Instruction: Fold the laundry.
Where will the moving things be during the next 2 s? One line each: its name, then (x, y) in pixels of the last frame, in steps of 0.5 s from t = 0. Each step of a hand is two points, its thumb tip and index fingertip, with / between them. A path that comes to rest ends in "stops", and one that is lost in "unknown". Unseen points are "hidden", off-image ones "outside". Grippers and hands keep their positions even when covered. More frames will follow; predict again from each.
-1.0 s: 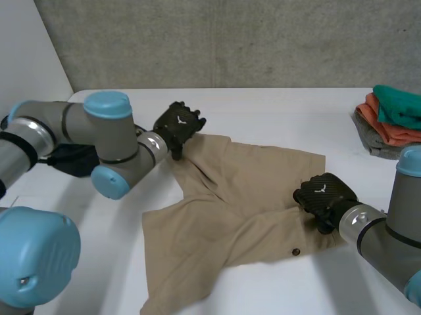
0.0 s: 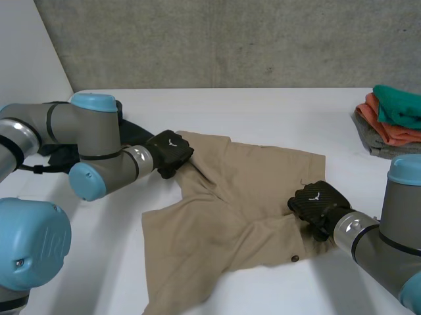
left black-gloved robot hand: (166, 176)/(189, 157) (164, 176)/(184, 158) (162, 176)/(179, 159) (152, 179)/(167, 162) (128, 186)/(145, 168)

